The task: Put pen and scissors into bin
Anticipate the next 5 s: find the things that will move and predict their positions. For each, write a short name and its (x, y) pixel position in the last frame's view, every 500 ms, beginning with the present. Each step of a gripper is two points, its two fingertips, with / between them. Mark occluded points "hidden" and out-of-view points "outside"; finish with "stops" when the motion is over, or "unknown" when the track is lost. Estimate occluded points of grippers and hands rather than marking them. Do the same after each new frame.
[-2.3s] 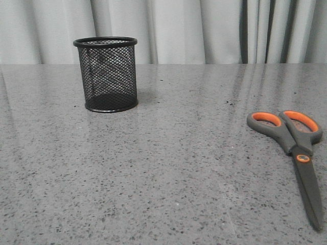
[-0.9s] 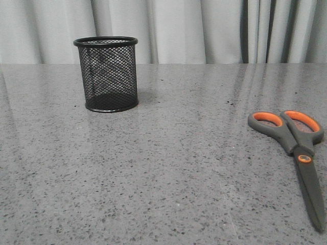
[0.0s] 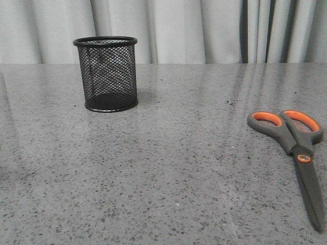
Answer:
pink pen: hidden hidden hidden (2, 102) (31, 27) (85, 14) (106, 28) (105, 49) (105, 63) (109, 63) (109, 63)
robot's left gripper: outside (15, 94)/(40, 86) (1, 126)/(28, 119) (22, 130)/(28, 128) outside outside (139, 25)/(145, 23) outside outside stops
robot's right gripper: outside outside outside outside outside outside outside outside (290, 100)/outside (282, 138)/outside (279, 152)/(321, 155)

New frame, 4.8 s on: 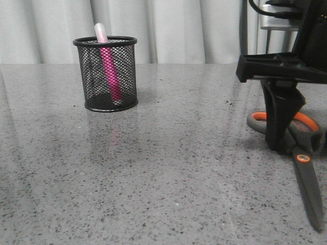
gray and orange scissors: (295, 148) (267, 111) (181, 43) (113, 5) (107, 22) (108, 39) (106, 38) stops
robot's right gripper: (275, 144)/(324, 148) (284, 151)/(306, 152) outside outside (108, 16)/(120, 18) (106, 25)/(126, 28) outside outside outside stops

